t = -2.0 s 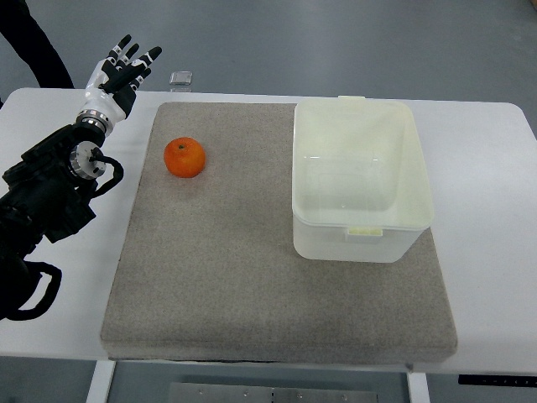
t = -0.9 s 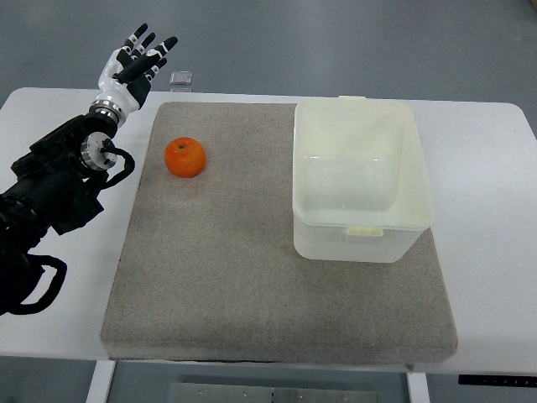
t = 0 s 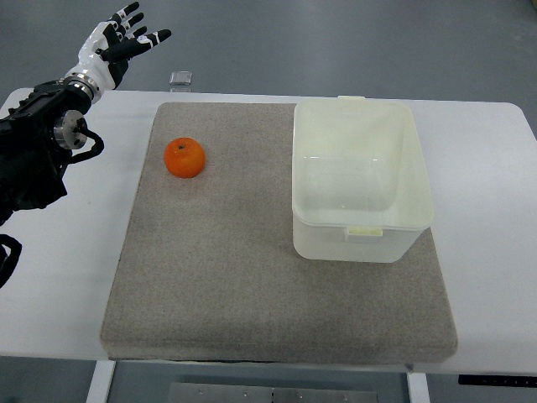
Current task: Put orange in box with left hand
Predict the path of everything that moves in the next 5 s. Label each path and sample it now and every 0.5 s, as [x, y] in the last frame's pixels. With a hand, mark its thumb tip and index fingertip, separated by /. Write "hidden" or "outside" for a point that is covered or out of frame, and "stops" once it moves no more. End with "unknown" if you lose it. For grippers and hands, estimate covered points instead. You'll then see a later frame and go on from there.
orange: [185, 158] [185, 158] [185, 158] [185, 158] [185, 158] [185, 158] [184, 158] [181, 160] [177, 163] [174, 153] [197, 121]
black and white robot hand: [169, 33]/[138, 4] [172, 113]/[175, 61] [158, 133]/[197, 83] [154, 149]/[205, 111] [154, 158]/[209, 125] [159, 175]/[214, 143] [155, 181]/[209, 149] [153, 185]/[206, 153] [155, 188]/[203, 158] [162, 175]/[197, 150] [187, 146]/[222, 116]

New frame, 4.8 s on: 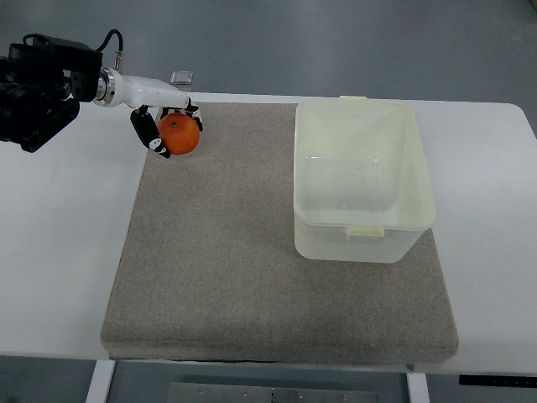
orange: [178, 133] [223, 104] [276, 90] [330, 114] [357, 148] [359, 162] [367, 177] [381, 235] stops
black and white robot hand: [169, 157]/[201, 129] [213, 130]/[250, 98] [262, 119]/[306, 85] [313, 142]/[363, 111] [338, 174]/[390, 147] [340, 187]/[391, 161] [340, 190]/[396, 159] [334, 192]/[407, 150] [289, 94]/[307, 53] [249, 38]/[232, 0] [217, 32]/[189, 0]

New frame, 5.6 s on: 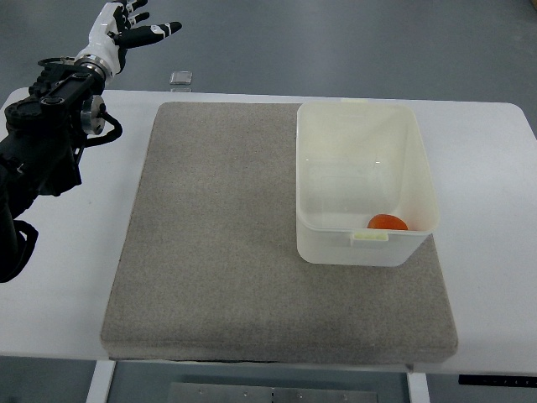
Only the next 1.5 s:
black and white robot hand: [180, 26]/[139, 0] [164, 25]/[141, 15] [158, 23]/[138, 15] [154, 22]/[136, 13]

